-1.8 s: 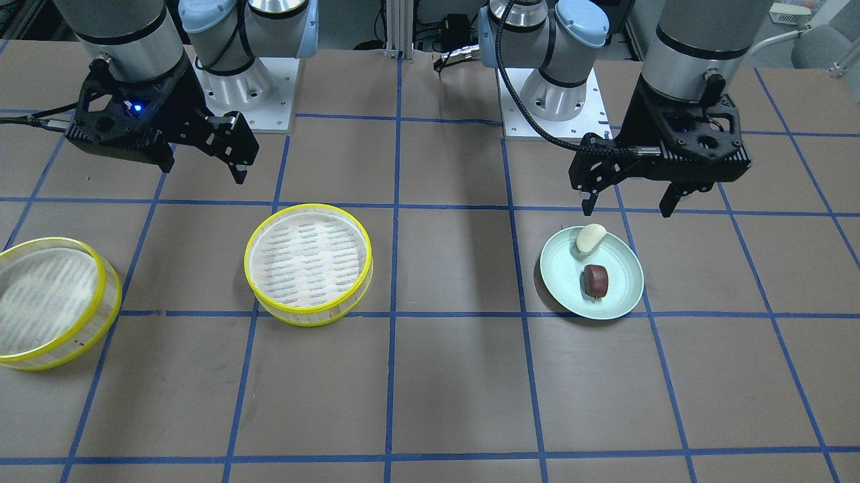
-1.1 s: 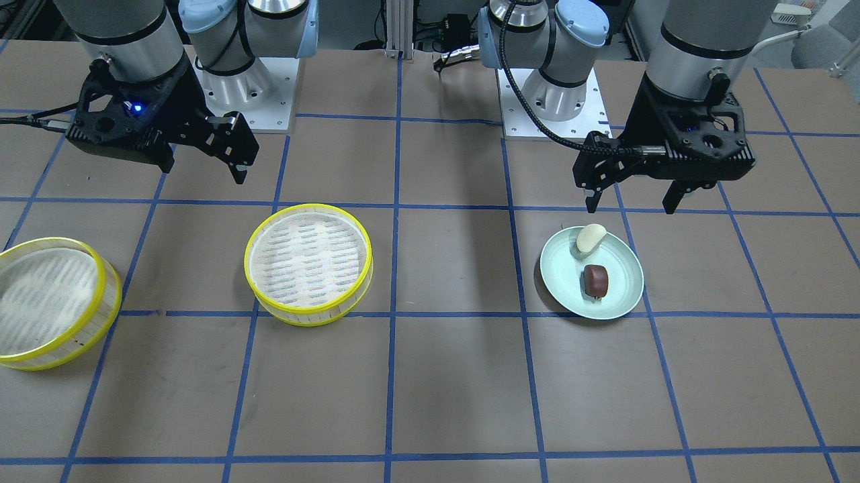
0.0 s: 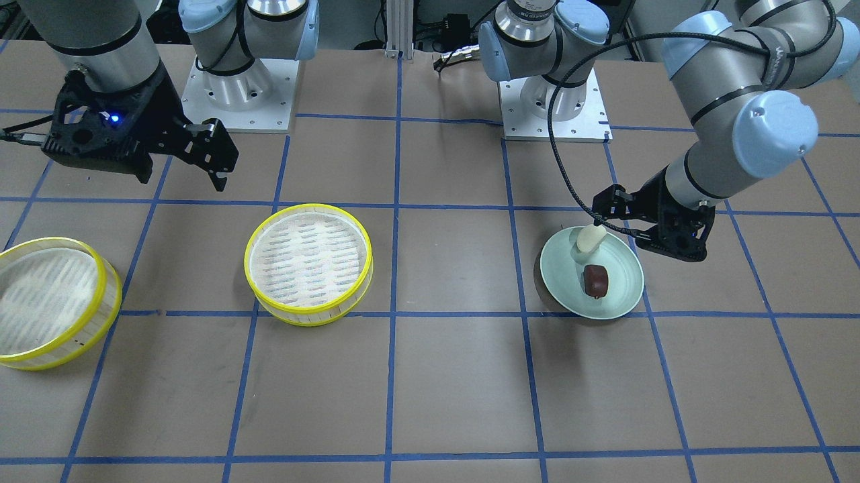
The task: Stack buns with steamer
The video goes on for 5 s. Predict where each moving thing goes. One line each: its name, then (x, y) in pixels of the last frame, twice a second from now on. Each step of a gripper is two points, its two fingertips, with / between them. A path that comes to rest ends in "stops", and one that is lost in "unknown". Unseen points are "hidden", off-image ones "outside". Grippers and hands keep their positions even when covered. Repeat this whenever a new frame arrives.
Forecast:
white bun: (590, 239) (589, 240) (589, 241) (589, 243) (589, 247) (577, 254) (558, 259) (450, 252) (366, 252) (350, 256) (347, 262)
yellow-rimmed steamer tray: (48, 303) (48, 303) (48, 303) (48, 303) (48, 303) (46, 306) (43, 307) (50, 281) (81, 250) (120, 236) (157, 227)
robot's left gripper: (646, 233)/(597, 220) (622, 236)/(580, 222) (616, 239)/(576, 225) (614, 242)/(576, 228) (598, 242)/(586, 238) (598, 250)/(594, 249) (561, 253)/(558, 253) (456, 250)/(453, 250) (363, 246)/(360, 246) (335, 244)/(331, 245) (359, 247)/(326, 251)
robot's right gripper: (219, 186)/(151, 179) (147, 202)/(79, 195) (64, 237)/outside outside outside outside outside outside (2, 265)/outside (77, 229)/(71, 229) (106, 222)/(100, 221)

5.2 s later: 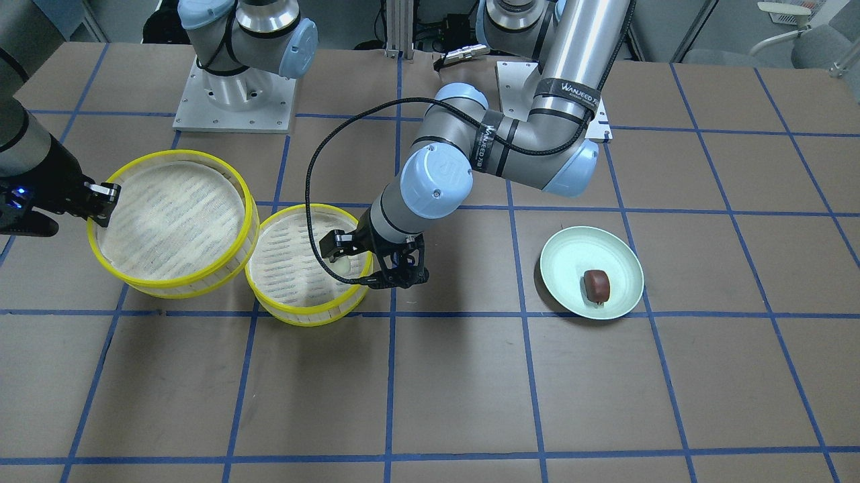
brown bun: (597, 286) (597, 286) (597, 286) (597, 286) (597, 286) (597, 287) (598, 288) (607, 288) (612, 286) (545, 265) (478, 245)
yellow-rimmed steamer tray: (175, 223) (196, 226) (223, 232) (253, 237) (287, 241) (299, 244) stops
robot's left gripper: (378, 251)/(332, 256) (375, 249)/(328, 254) (475, 274)/(425, 279) (609, 278)/(556, 278) (646, 267)/(597, 264) (631, 270)/(585, 268) (617, 277)/(578, 279) (606, 282)/(596, 283) (616, 276)/(608, 276) (582, 250)/(576, 250) (499, 224)/(494, 225)
robot's right gripper: (108, 222)/(102, 221) (131, 224)/(125, 224) (147, 227)/(141, 226) (193, 242)/(187, 242) (225, 248)/(220, 249) (249, 254)/(244, 255) (248, 262)/(243, 262) (236, 264)/(231, 265) (239, 264)/(233, 265) (245, 262)/(240, 263) (245, 262)/(239, 262)

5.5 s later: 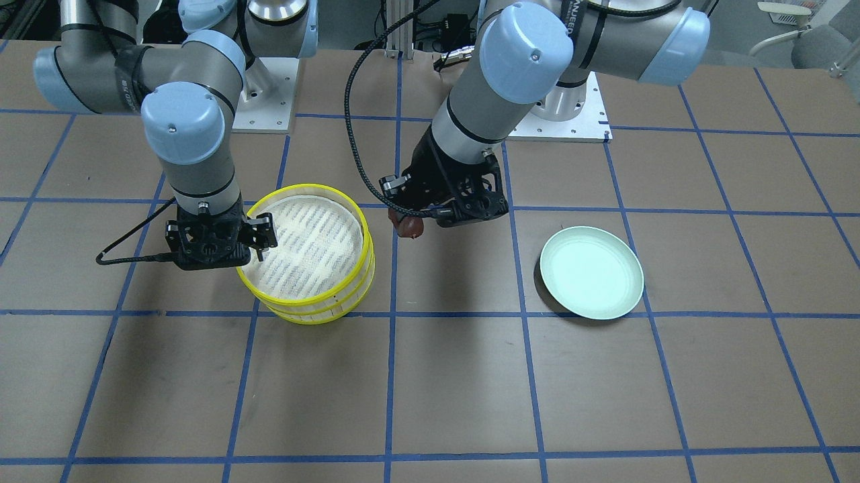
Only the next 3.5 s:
brown bun: (408, 224) (357, 226) (334, 231) (314, 237) (306, 239) stops
robot's left gripper: (407, 215)/(402, 216) (353, 220)/(348, 221) (339, 214)/(323, 216) (359, 209)/(307, 214) (381, 216)/(327, 222) (501, 226)/(440, 228) (617, 204)/(551, 203) (667, 179)/(602, 181)
robot's right gripper: (259, 256)/(210, 261) (236, 212)/(169, 217) (214, 164)/(138, 167) (213, 146)/(135, 150) (213, 145)/(135, 147) (216, 146)/(139, 148) (219, 147)/(144, 144) (230, 146)/(157, 143)

